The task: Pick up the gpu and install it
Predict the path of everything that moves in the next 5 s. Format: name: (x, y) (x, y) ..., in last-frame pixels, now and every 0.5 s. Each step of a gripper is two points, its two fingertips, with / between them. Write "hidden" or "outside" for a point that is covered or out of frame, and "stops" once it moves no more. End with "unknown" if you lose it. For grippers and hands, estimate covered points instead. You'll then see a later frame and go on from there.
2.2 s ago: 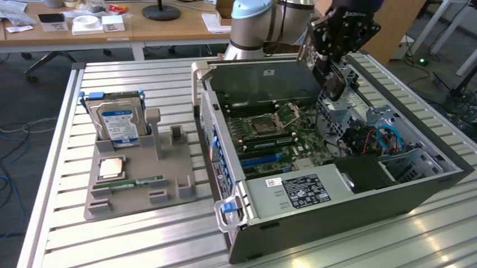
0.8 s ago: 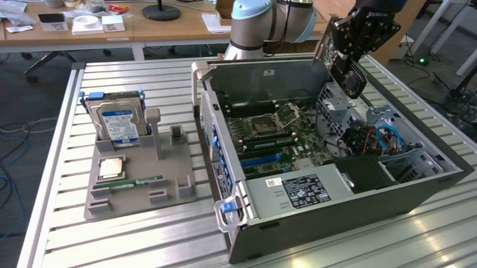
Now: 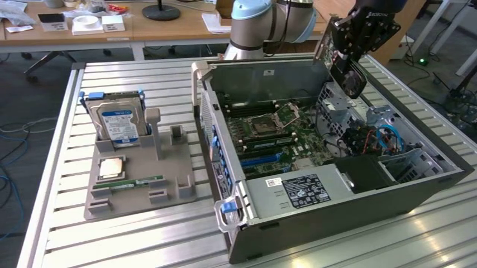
graphics card: (341, 63) (340, 64) (340, 64) (339, 65) (338, 66) (337, 66) (335, 67) (334, 68) (332, 69) stops

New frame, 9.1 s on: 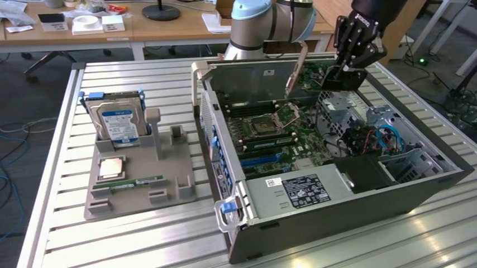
graphics card: (328, 75) (328, 78) (327, 80) (327, 82) (326, 85) (323, 85) (319, 86) (316, 86) (312, 87) (309, 87) (305, 88)
gripper: (333, 75)/(336, 80) (332, 77)/(336, 82) (332, 79)/(335, 84) (331, 81)/(335, 86) (330, 82)/(334, 87) (328, 82)/(331, 87) (322, 83)/(325, 88) (317, 84)/(321, 89) (317, 84)/(320, 89) (314, 84)/(317, 89) (310, 84)/(313, 90)

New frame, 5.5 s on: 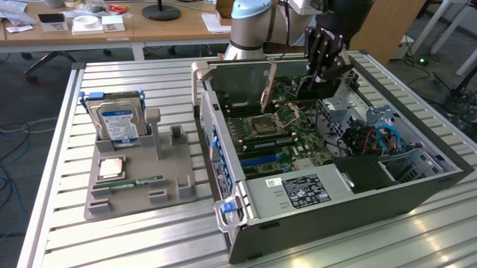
graphics card: (301, 89) (299, 90) (296, 91) (294, 92) (293, 94) (291, 96) (290, 97) (290, 98) (289, 99) (288, 101) (287, 103)
gripper: (306, 85)/(310, 90) (303, 85)/(307, 90) (301, 87)/(304, 92) (300, 89)/(303, 94) (298, 90)/(301, 95) (297, 92)/(300, 97) (296, 93)/(299, 99) (296, 94)/(299, 99) (295, 95)/(298, 100) (295, 97)/(297, 102) (293, 99)/(296, 105)

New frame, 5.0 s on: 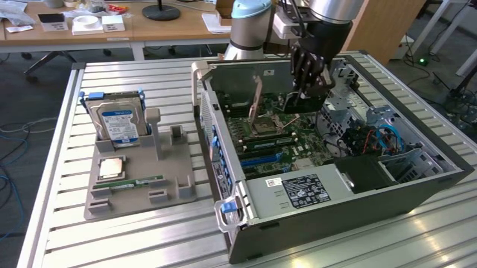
graphics card: (287, 103) (287, 106) (287, 108) (287, 110) (286, 112) (286, 114) (285, 116) (284, 117) (284, 119) stops
gripper: (293, 99)/(296, 105) (293, 101)/(295, 107) (293, 104)/(296, 109) (294, 106)/(297, 111) (293, 107)/(296, 112) (292, 109)/(295, 114) (291, 111)/(294, 116) (291, 112)/(293, 118) (290, 113)/(293, 119) stops

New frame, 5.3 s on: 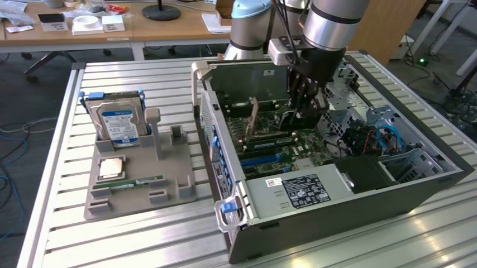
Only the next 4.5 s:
graphics card: (282, 122) (282, 123) (281, 125) (281, 126) (280, 126) (280, 127) (280, 128) stops
gripper: (289, 117)/(292, 122) (289, 118)/(291, 123) (288, 119)/(291, 124) (288, 119)/(291, 125) (287, 120)/(290, 126) (287, 121)/(289, 127) (286, 122)/(289, 128) stops

